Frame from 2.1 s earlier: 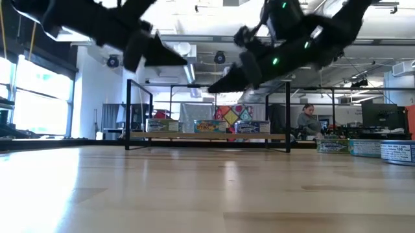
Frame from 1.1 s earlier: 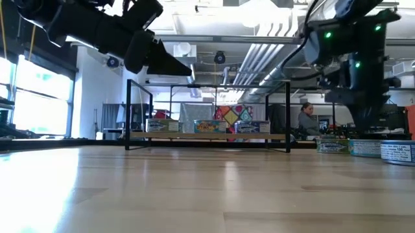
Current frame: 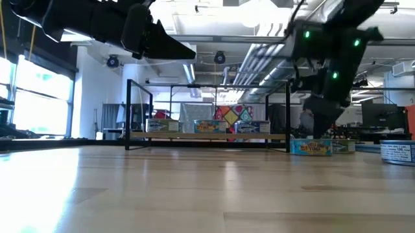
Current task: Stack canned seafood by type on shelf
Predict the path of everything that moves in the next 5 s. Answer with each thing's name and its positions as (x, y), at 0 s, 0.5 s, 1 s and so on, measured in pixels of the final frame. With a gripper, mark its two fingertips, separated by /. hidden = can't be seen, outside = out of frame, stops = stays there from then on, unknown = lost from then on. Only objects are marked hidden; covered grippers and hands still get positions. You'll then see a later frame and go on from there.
teal yellowfin tuna can: (311, 147) (272, 148) (224, 148) (225, 148) (232, 147) (230, 142) (228, 137) (223, 134) (222, 128) stops
robot's left gripper: (196, 56)/(196, 56) (196, 55)/(196, 55) (188, 80)/(188, 80) (207, 122)/(205, 124) (217, 148)/(214, 150) (223, 134)/(223, 134) (231, 118)/(231, 118) (236, 110)/(236, 109) (229, 85)/(229, 85) (226, 98)/(220, 108) (223, 116)/(222, 123)
robot's right gripper: (316, 137)/(316, 137) (282, 142)/(282, 142) (223, 124)/(223, 124) (233, 87)/(233, 87) (245, 102)/(245, 102) (254, 110)/(249, 106) (244, 146)/(235, 131) (238, 143)/(234, 133) (241, 140)/(238, 132) (240, 131)/(238, 128) (237, 129)/(236, 127)

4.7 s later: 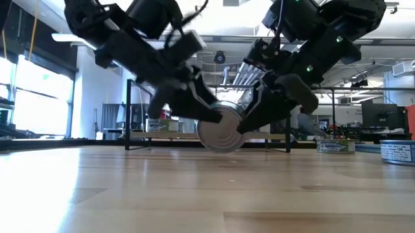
teal yellowfin tuna can: (221, 127) (220, 127) (210, 108) (206, 92) (230, 89) (213, 102) (213, 108) (212, 114) stops
robot's left gripper: (223, 110)/(220, 121) (221, 120)/(220, 124) (203, 97)/(203, 98) (199, 88)/(198, 88) (186, 104)/(191, 108) (190, 99)/(195, 98) stops
robot's right gripper: (239, 130)/(237, 128) (236, 127)/(234, 126) (213, 107)/(214, 105) (205, 84)/(206, 83) (229, 85)/(229, 81) (211, 98)/(211, 93) (211, 114)/(211, 106) (213, 112)/(212, 102) (214, 109)/(214, 100) (218, 85)/(218, 81) (271, 103)/(265, 100)

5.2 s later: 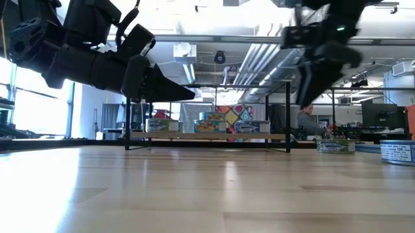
dark blue tuna can: (407, 153) (407, 153) (407, 153) (407, 153) (354, 152) (272, 151) (267, 151) (259, 151) (249, 150) (239, 150) (234, 154)
robot's left gripper: (191, 98)/(194, 98) (193, 90)/(196, 89) (193, 91)/(197, 88) (193, 91)/(196, 88) (195, 87)/(198, 83) (212, 85)/(212, 83) (241, 111)/(237, 111) (237, 128)/(237, 134) (211, 125)/(205, 125) (214, 138)/(213, 140) (205, 126)/(208, 131)
robot's right gripper: (301, 107)/(296, 104) (304, 102)/(300, 103) (334, 115)/(334, 112) (394, 116)/(387, 119) (385, 139)/(384, 144) (278, 65)/(276, 73) (286, 126)/(291, 128) (282, 150)/(284, 153) (264, 138)/(263, 140) (249, 140)/(252, 142) (246, 119)/(245, 125)

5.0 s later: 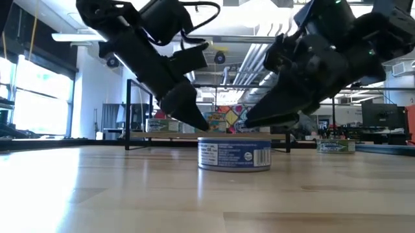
dark blue tuna can: (234, 154) (235, 154) (220, 149) (222, 149) (223, 149) (225, 149) (226, 149) (227, 149) (227, 149) (224, 148) (227, 143)
robot's left gripper: (205, 126)/(208, 131) (207, 139)/(199, 136) (211, 120)/(212, 122) (223, 122)/(224, 123) (245, 135)/(246, 135) (199, 138)/(196, 138) (209, 144)/(211, 146) (170, 134)/(171, 138) (219, 118)/(216, 122) (216, 144)/(215, 146) (220, 137)/(220, 137)
robot's right gripper: (246, 119)/(245, 125) (256, 137)/(254, 140) (255, 137)/(253, 139) (265, 155)/(268, 154) (265, 155)/(269, 155) (251, 144)/(255, 144) (248, 144)/(250, 145) (268, 147)/(263, 149) (262, 131)/(257, 133) (257, 122)/(252, 124) (251, 120)/(243, 115)

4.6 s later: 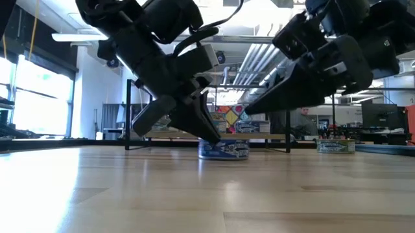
dark blue tuna can: (224, 148) (228, 142) (231, 130) (233, 112) (234, 93) (240, 98) (246, 108) (248, 115) stops
robot's left gripper: (216, 145)/(216, 145) (223, 129)/(223, 129) (237, 112)/(237, 112) (240, 106)/(240, 106) (182, 103)/(182, 103) (188, 76)/(188, 76) (188, 75)/(188, 75) (188, 75)/(188, 75) (187, 75)/(187, 75) (186, 68)/(186, 68) outside
robot's right gripper: (252, 112)/(247, 114) (253, 125)/(242, 115) (256, 136)/(242, 115) (252, 131)/(247, 121) (233, 101)/(231, 94) (248, 92)/(247, 88) (248, 112)/(247, 108) (250, 114)/(248, 106) (230, 85)/(232, 80) (291, 77)/(286, 77) (293, 46)/(298, 44)

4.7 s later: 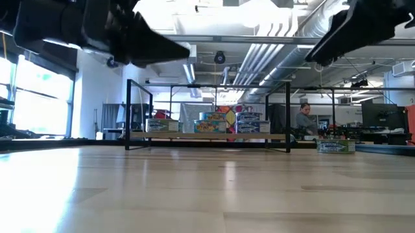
green seafood can: hidden hidden hidden hidden hidden (120, 149) (137, 151) (153, 153) (162, 154) (157, 153) (154, 152)
robot's left gripper: (190, 54)/(190, 54) outside outside (54, 86)/(54, 86) outside (144, 82)/(144, 82) (116, 142)/(116, 142) (165, 90)/(165, 90) (158, 144)/(158, 144) (148, 76)/(148, 76) (163, 129)/(163, 129)
robot's right gripper: (311, 60)/(305, 62) (290, 52)/(295, 50) (298, 88)/(296, 81) (287, 94)/(289, 86) (283, 97)/(285, 88) (279, 95)/(283, 88) (271, 95)/(275, 89) (253, 102)/(238, 103) (226, 147)/(208, 153) (190, 127)/(190, 129) (224, 120)/(211, 127)

